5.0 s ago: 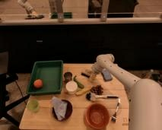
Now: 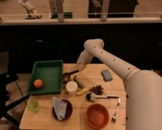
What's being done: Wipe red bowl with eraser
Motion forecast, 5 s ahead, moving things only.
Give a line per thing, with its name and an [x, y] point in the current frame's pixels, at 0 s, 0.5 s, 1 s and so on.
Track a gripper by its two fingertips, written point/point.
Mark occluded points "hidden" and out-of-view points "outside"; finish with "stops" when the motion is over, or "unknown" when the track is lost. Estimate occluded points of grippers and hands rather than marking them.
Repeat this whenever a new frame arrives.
wooden eraser: [76, 70] [72, 70] [69, 70] [65, 70] [62, 70] [58, 70] [55, 71] [53, 71] [52, 72] [53, 74] [55, 76]
metal cup: [67, 78] [67, 80] [67, 81] [67, 83] [68, 84] [68, 86] [68, 87] stops
white-lidded jar: [72, 88] [72, 89] [72, 89] [72, 90] [72, 91] [72, 92] stops
robot's right gripper: [78, 68]/[78, 66] [75, 68]/[74, 66] [71, 68]/[71, 67] [67, 68]/[67, 67] [65, 68]/[64, 67] [61, 68]/[61, 66] [58, 68]/[58, 67] [56, 69]/[55, 68] [56, 69]/[55, 68] [58, 71]/[57, 69] [61, 74]/[60, 72]

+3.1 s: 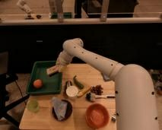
wooden eraser: [54, 71] [52, 72] [52, 72] [53, 74] [57, 76] [61, 78] [65, 80] [69, 82] [72, 84] [76, 86] [80, 88]
robot's right gripper: [58, 68]/[57, 67] [56, 69]/[56, 68] [56, 69]/[55, 68] [58, 71]/[57, 70] [61, 74]/[61, 73] [67, 76]/[67, 74] [75, 76]/[75, 74] [81, 77]/[80, 75] [87, 78]/[87, 76] [90, 78]/[90, 76] [89, 81]/[89, 79]

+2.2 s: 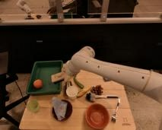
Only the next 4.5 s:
wooden eraser: [59, 77] [62, 79] [66, 81] [70, 83] [74, 85] [78, 87] [81, 89] [85, 91] [89, 93] [93, 95]
robot's right gripper: [64, 75]/[63, 74] [70, 77]/[70, 75] [78, 76]/[78, 74] [83, 77]/[83, 75] [88, 77]/[88, 75] [90, 80]/[89, 78] [91, 80]/[91, 78] [98, 79]/[98, 77] [100, 85]/[99, 83] [99, 91]/[98, 89]

